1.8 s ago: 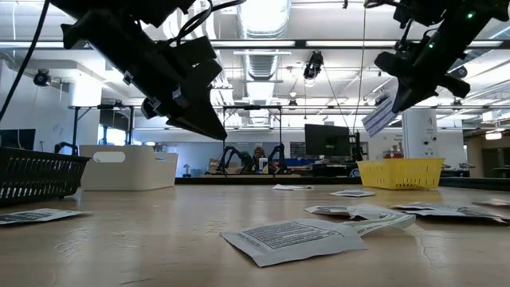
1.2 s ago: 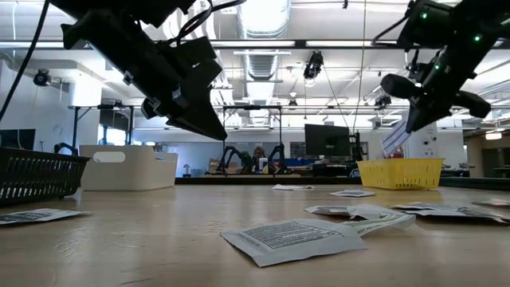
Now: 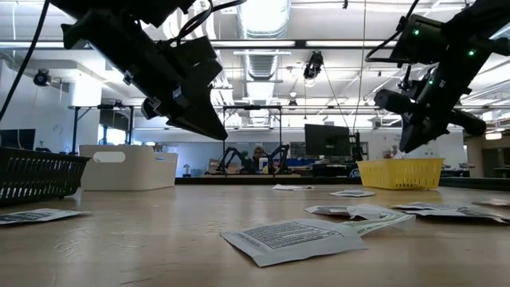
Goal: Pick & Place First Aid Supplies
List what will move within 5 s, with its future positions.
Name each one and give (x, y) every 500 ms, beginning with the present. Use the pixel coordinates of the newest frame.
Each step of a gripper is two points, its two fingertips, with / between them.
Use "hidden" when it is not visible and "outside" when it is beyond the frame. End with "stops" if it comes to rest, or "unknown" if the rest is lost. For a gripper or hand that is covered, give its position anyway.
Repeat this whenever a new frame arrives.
square white wipe packet: (33, 216) (33, 216) (33, 216) (33, 216) (33, 216) (34, 216) (36, 216) (39, 217) (57, 219) (126, 213) (197, 203)
robot's left gripper: (219, 136)/(224, 135) (219, 136)/(224, 135) (219, 138)/(224, 137) (211, 143)/(211, 140) (154, 121)/(146, 108) (6, 146)/outside (23, 200)/(9, 193) (29, 218)/(15, 215) (51, 234)/(31, 237) (170, 205)/(165, 208) (215, 184)/(217, 186)
robot's right gripper: (402, 151)/(404, 151) (394, 135)/(405, 140) (376, 104)/(381, 111) (374, 91)/(376, 95) (361, 103)/(362, 106) (360, 113)/(361, 116) (356, 108)/(357, 111) (355, 107)/(356, 110) (355, 107)/(356, 110) (356, 99)/(356, 102) (343, 119)/(343, 122)

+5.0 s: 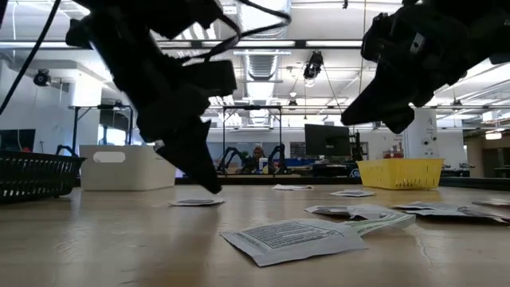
square white wipe packet: (197, 203) (197, 203) (196, 202) (202, 202) (208, 203) (210, 203) (211, 203) (214, 202) (215, 204) (228, 198) (263, 148)
robot's left gripper: (215, 184)/(217, 186) (183, 169)/(182, 172) (179, 191)/(177, 196) (181, 201)/(180, 204) (184, 206)/(184, 209) (183, 209)/(183, 211) (188, 207)/(188, 208) (186, 209)/(188, 209) (189, 206)/(191, 206) (187, 170)/(187, 168) (200, 143)/(199, 143)
robot's right gripper: (343, 119)/(343, 122) (320, 101)/(318, 102) (297, 111)/(293, 109) (267, 150)/(262, 146) (254, 190)/(248, 185) (249, 196)/(243, 191) (252, 202)/(237, 189) (240, 208)/(228, 196) (234, 201)/(233, 200) (244, 190)/(244, 190) (271, 134)/(271, 134)

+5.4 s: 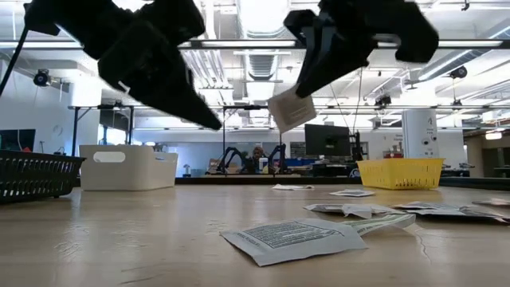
square white wipe packet: (292, 108) (289, 104) (272, 88) (260, 72) (257, 69) (257, 69) (252, 80) (240, 105) (200, 94) (155, 92) (138, 124)
robot's left gripper: (218, 124)/(218, 124) (239, 99)/(239, 99) (248, 85)/(248, 82) (252, 78)/(253, 74) (253, 74)/(254, 73) (253, 74)/(253, 74) (253, 76)/(253, 76) (236, 108)/(237, 108) (198, 97)/(198, 97) (155, 94)/(155, 94) (135, 127)/(135, 127)
robot's right gripper: (301, 95)/(301, 95) (303, 91)/(303, 91) (282, 73)/(282, 73) (269, 52)/(269, 52) (269, 54)/(269, 54) (269, 55)/(268, 55) (286, 65)/(282, 69) (323, 55)/(318, 62) (342, 86)/(339, 91) (350, 106)/(348, 109) (350, 109)/(348, 111)

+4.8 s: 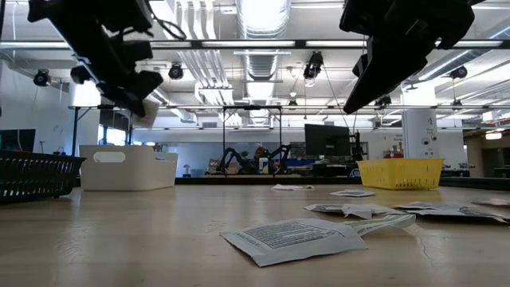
square white wipe packet: (144, 114) (127, 139) hidden hidden hidden hidden hidden hidden hidden hidden hidden
robot's left gripper: (144, 113)/(144, 113) (126, 137)/(126, 137) (126, 137)/(128, 138) (144, 118)/(148, 120) (206, 76)/(208, 73) (252, 109)/(254, 107) (318, 134)/(320, 133) (318, 174)/(319, 175) (295, 206)/(297, 207) (286, 208)/(291, 207) (286, 210)/(290, 209)
robot's right gripper: (350, 109)/(348, 111) (349, 108)/(347, 111) (349, 108)/(347, 110) (364, 107)/(360, 111) (397, 101)/(391, 105) (399, 103)/(394, 106) (385, 106)/(380, 110) (366, 101)/(363, 105) (364, 104)/(360, 108) (369, 130)/(366, 132) (397, 116)/(390, 118)

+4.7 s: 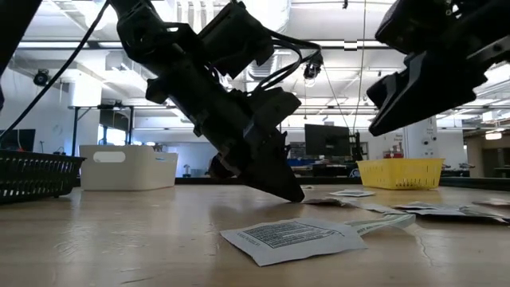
thin white packet: (371, 207) (371, 207) (371, 207) (376, 207) (397, 207) (412, 207) (400, 207) (387, 207) (386, 207) (386, 207) (376, 207)
robot's right gripper: (377, 131)/(373, 132) (395, 120)/(388, 121) (349, 153)/(346, 153) (338, 190)/(336, 188) (364, 203)/(362, 201) (398, 171)/(394, 170) (402, 188)/(393, 184) (371, 195)/(364, 191) (371, 184)/(364, 180) (363, 188)/(355, 182) (365, 199)/(347, 187)

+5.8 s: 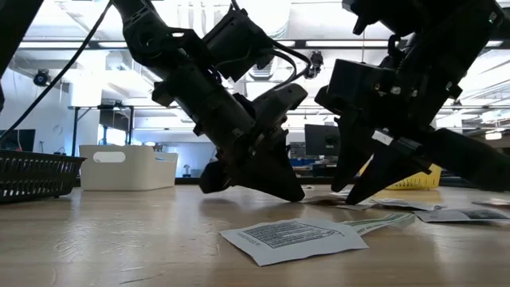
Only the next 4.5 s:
white printed sachet: (326, 199) (326, 201) (327, 202) (327, 203) (327, 202) (325, 201) (324, 200) (329, 191) (350, 160) (372, 129)
thin white packet: (360, 206) (356, 206) (366, 208) (386, 210) (402, 210) (402, 210) stops
robot's left gripper: (284, 217)/(290, 213) (284, 217)/(290, 213) (276, 222)/(283, 218) (277, 222)/(283, 218) (280, 219)/(286, 215) (283, 216)/(289, 212) (283, 217)/(290, 212) (286, 206)/(292, 201) (270, 167)/(274, 164) (270, 143)/(272, 142)
robot's right gripper: (347, 202)/(336, 191) (340, 203)/(331, 193) (361, 210)/(351, 200) (398, 207)/(385, 198) (367, 193)/(351, 180) (339, 216)/(328, 202) (333, 210)/(325, 198) (329, 204)/(329, 204) (344, 167)/(343, 167) (367, 107)/(366, 107)

